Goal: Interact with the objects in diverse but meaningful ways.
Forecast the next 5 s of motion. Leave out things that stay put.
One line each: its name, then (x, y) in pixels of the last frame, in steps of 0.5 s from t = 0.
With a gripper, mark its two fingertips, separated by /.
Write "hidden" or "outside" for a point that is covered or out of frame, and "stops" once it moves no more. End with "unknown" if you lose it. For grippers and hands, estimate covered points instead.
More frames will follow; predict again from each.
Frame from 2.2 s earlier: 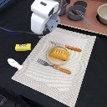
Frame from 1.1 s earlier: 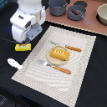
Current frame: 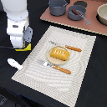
yellow butter box: (23, 47) (23, 47) (23, 47) (23, 47) (23, 47) (25, 45) (30, 39) (35, 33) (46, 30) (56, 26) (65, 26)
gripper: (23, 45)/(25, 35) (20, 47)/(23, 37) (19, 49)/(22, 39) (21, 51)/(23, 40) (21, 51)/(23, 40) (22, 48)/(23, 44) (23, 42)/(24, 38) (34, 33)/(34, 29) (45, 28)/(45, 24) (55, 26)/(54, 22) (64, 26)/(62, 22)

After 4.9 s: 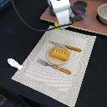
yellow butter box: (63, 26) (69, 27) (71, 33) (68, 36) (67, 36) stops
gripper: (62, 26)/(61, 22) (70, 28)/(68, 24) (70, 34)/(68, 30) (67, 36)/(66, 32) (68, 40)/(65, 30) (66, 34)/(65, 23) (58, 21)/(58, 11) (49, 22)/(51, 12) (41, 28)/(45, 18) (31, 36)/(37, 26) (20, 47)/(29, 36)

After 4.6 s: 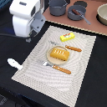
white toy fish: (15, 64) (15, 64) (15, 64) (15, 64) (15, 64) (15, 65) (15, 66) (16, 66) (20, 59) (24, 52) (41, 24)
gripper: (29, 38)/(35, 27) (18, 50)/(27, 38) (9, 61)/(21, 49) (9, 65)/(21, 53) (10, 66)/(21, 55) (5, 69)/(16, 57) (4, 70)/(14, 60) (10, 67)/(14, 63) (13, 65)/(17, 61) (19, 50)/(23, 46) (35, 22)/(39, 19)

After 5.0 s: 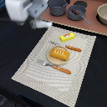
white toy fish: (41, 24) hidden hidden hidden hidden hidden (78, 3) (80, 7) (80, 9) (80, 11) (80, 13)
gripper: (35, 22)/(39, 19) outside outside outside outside outside (79, 4)/(78, 1) (80, 8)/(79, 5) (83, 10)/(80, 2) outside outside

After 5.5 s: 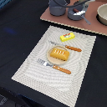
yellow butter box: (67, 37) (67, 37) (67, 37) (67, 37) (67, 37) (67, 37) (67, 37) (68, 37) (68, 36) (69, 33) (69, 31)
gripper: (86, 7)/outside (79, 22)/(77, 12) (78, 27)/(72, 18) (76, 31)/(70, 21) (75, 35)/(68, 25) (74, 39)/(66, 30) (73, 40)/(66, 32) (72, 38)/(68, 35) (75, 33)/(71, 30) (78, 25)/(74, 22) (75, 29)/(70, 25)

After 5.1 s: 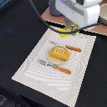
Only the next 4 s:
yellow butter box: (69, 31) (57, 44) (53, 55) (49, 65) (47, 75) (47, 78) (47, 79) stops
gripper: (73, 31)/(69, 27) (63, 43)/(59, 38) (52, 56)/(49, 50) (49, 69)/(47, 62) (51, 77)/(48, 70) (50, 80)/(48, 73) (50, 83)/(47, 71) (54, 86)/(49, 69) (54, 82)/(51, 62)

